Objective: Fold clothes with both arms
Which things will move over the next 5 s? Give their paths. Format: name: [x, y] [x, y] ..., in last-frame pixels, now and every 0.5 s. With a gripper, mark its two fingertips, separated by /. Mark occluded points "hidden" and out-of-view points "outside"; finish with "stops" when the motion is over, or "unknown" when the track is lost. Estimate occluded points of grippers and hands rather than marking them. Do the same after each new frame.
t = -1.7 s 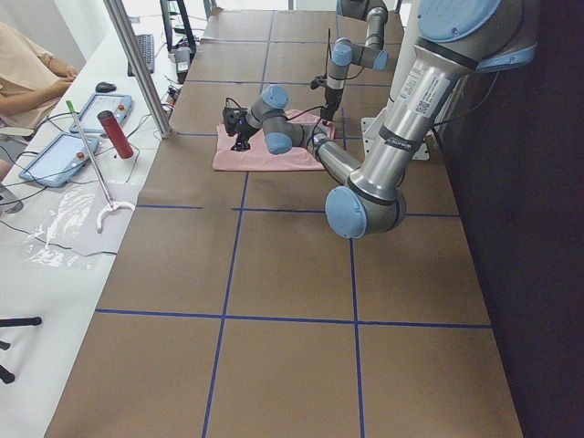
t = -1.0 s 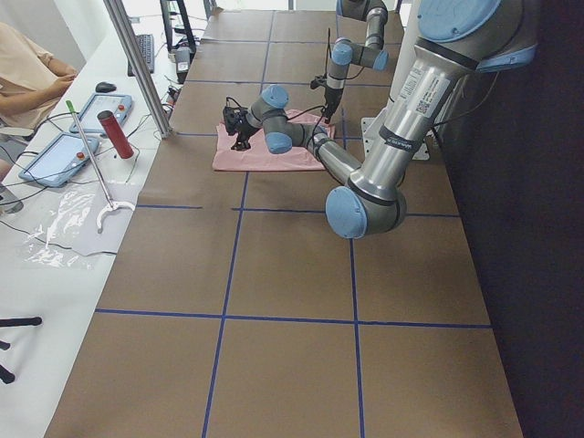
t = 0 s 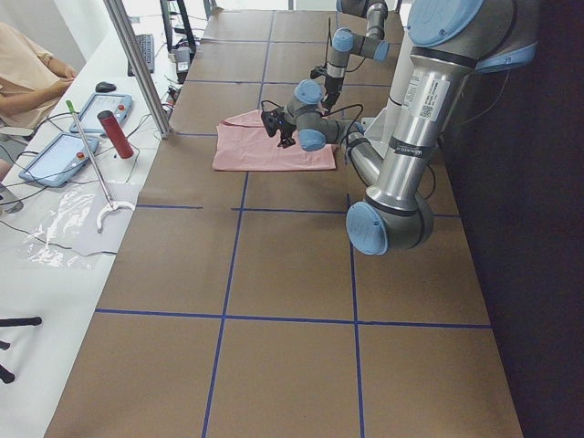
robot's left gripper: [278, 147]/[272, 133] [318, 159]/[311, 147] [328, 167]/[320, 156] [332, 172]/[325, 161] [336, 171]/[330, 163] [334, 165]/[334, 165] [340, 142]/[340, 142] [321, 123]/[321, 122] [286, 126]/[286, 126] [268, 135]/[267, 135] [261, 136]/[261, 136]
robot's right gripper: [327, 115]/[327, 115] [327, 114]/[327, 114] [327, 114]/[327, 114] [327, 114]/[327, 114] [327, 115]/[327, 114] [327, 114]/[327, 114] [337, 102]/[338, 102] [316, 87]/[316, 87] [281, 86]/[281, 86] [262, 94]/[262, 94] [249, 99]/[249, 99]

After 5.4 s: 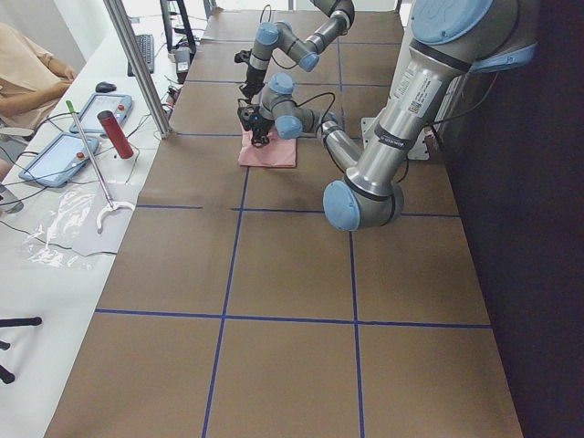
robot's left gripper: [253, 144]/[253, 143] [221, 163]/[219, 153] [223, 170]/[222, 156] [211, 210]/[216, 195] [197, 261]/[208, 243] [222, 298]/[233, 275] [247, 309]/[259, 276] [256, 318]/[267, 284] [253, 316]/[262, 282] [258, 308]/[265, 275] [263, 299]/[270, 267]
robot's right gripper: [247, 104]/[248, 104] [233, 106]/[240, 103] [230, 86]/[242, 81] [238, 37]/[245, 32] [251, 6]/outside [271, 1]/outside [277, 4]/outside [280, 10]/[279, 4] stops

